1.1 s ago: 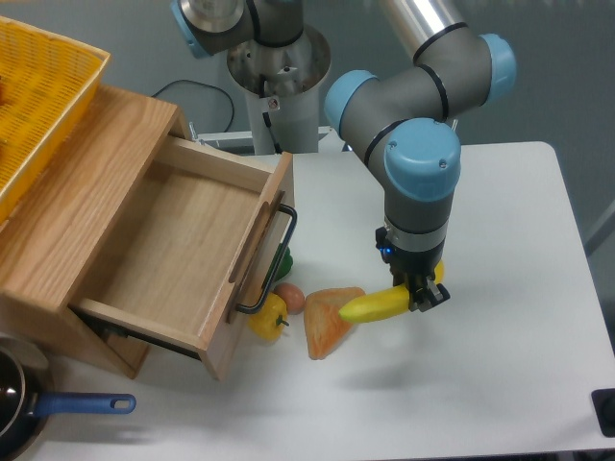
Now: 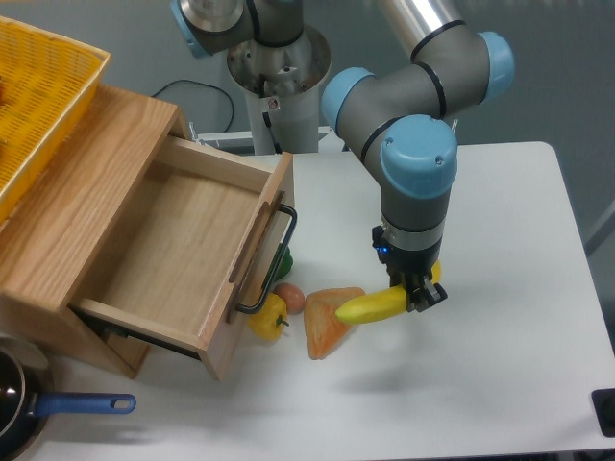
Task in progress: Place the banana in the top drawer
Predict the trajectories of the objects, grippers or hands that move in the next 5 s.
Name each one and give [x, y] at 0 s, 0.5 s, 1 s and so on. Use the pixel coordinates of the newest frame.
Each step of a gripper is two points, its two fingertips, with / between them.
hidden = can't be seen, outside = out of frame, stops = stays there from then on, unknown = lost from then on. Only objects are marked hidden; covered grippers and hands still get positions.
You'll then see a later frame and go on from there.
yellow banana: [392, 299] [392, 300] [388, 292] [372, 244] [325, 219] [271, 207] [224, 204] [208, 206] [205, 211] [198, 215] [194, 221]
gripper: [411, 305]/[396, 287] [415, 306]/[399, 288] [416, 293]/[397, 277] [398, 238]/[375, 227] [355, 214]/[330, 204] [297, 203]/[270, 193] [248, 198]/[221, 186] [237, 202]/[211, 190] [237, 207]/[211, 195] [227, 212]/[202, 200] [223, 216]/[198, 205]

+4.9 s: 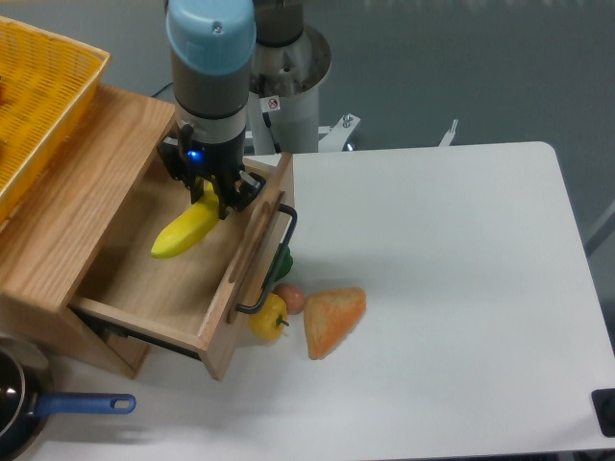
yellow banana: [195, 220] [192, 224] [189, 228] [186, 232] [184, 234] [181, 236] stops
gripper: [224, 216]/[200, 204] [219, 218]/[195, 207] [214, 222]/[190, 211] [213, 225]/[187, 214] [211, 228]/[185, 217] [209, 230]/[182, 218] [211, 231]/[183, 218] [216, 229]/[180, 213] [228, 229]/[185, 208] [269, 201]/[229, 175] [322, 195]/[290, 163]

